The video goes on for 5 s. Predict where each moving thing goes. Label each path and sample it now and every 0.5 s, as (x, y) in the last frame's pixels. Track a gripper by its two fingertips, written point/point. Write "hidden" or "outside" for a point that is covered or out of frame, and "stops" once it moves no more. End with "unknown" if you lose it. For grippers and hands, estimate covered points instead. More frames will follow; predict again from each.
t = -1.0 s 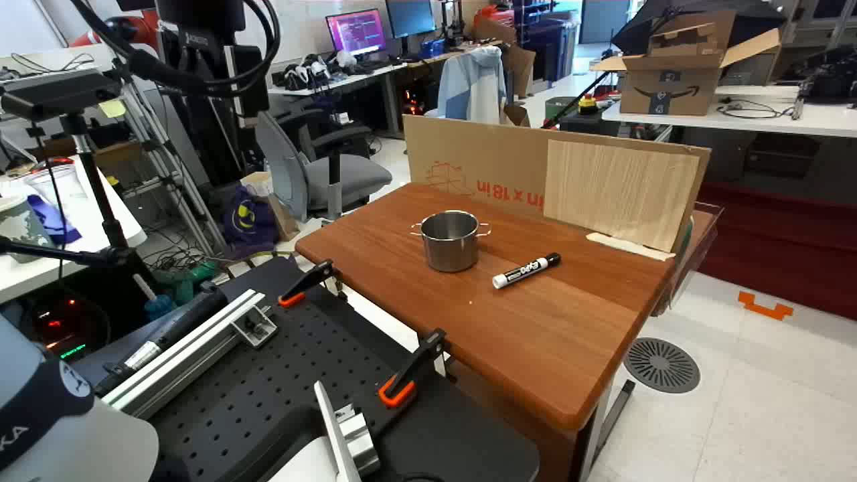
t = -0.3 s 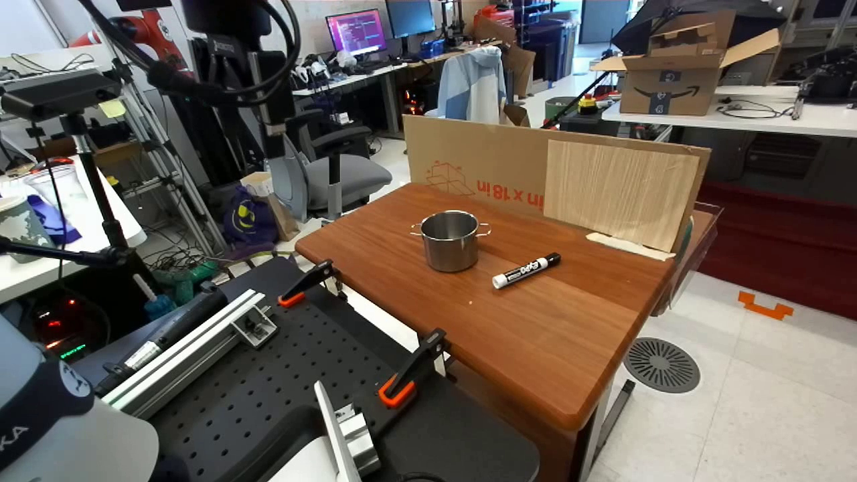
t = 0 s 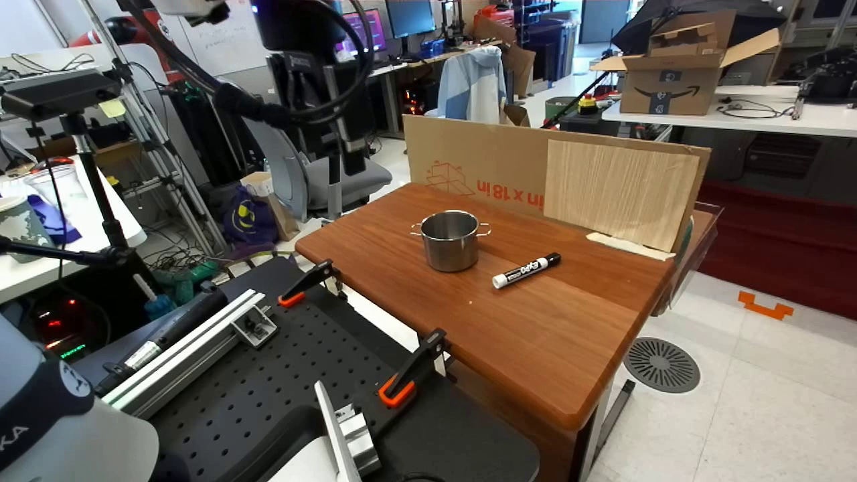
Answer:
black and white Expo marker: (526, 270) (526, 270) (526, 270) (526, 270) (526, 270) (527, 270) (527, 268) (524, 242) (519, 207) (514, 172) (496, 179)
gripper: (353, 171)/(315, 152) (458, 231)/(417, 198) (549, 263)/(505, 225) (580, 270)/(542, 238) (576, 272)/(544, 243) (564, 277)/(539, 253) (554, 269)/(545, 260) (553, 247)/(547, 242) (546, 189)/(539, 186) (538, 150)/(531, 148) (514, 154)/(509, 153)

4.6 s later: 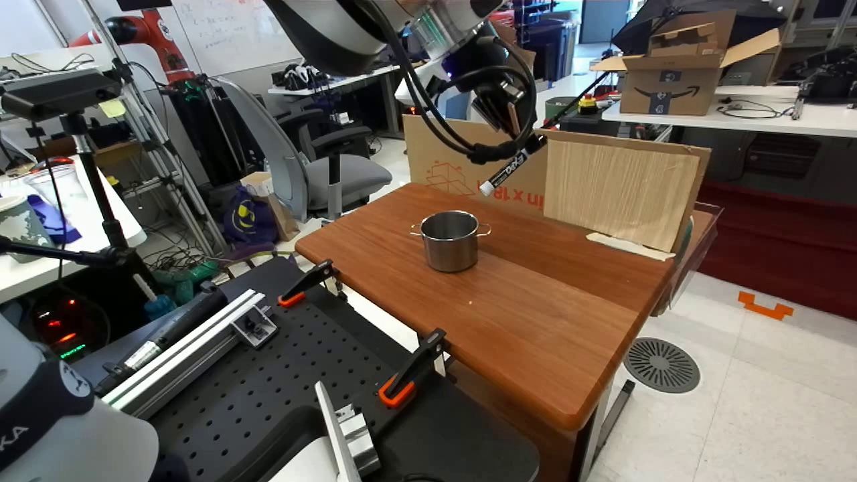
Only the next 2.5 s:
black and white Expo marker: (513, 165) (492, 183) (472, 201) (460, 222) (456, 230) (452, 231)
gripper: (535, 148)/(529, 147) (508, 156)/(503, 155) (485, 181)/(480, 179) (479, 206)/(475, 204) (474, 221)/(465, 214) (478, 220)/(460, 207)

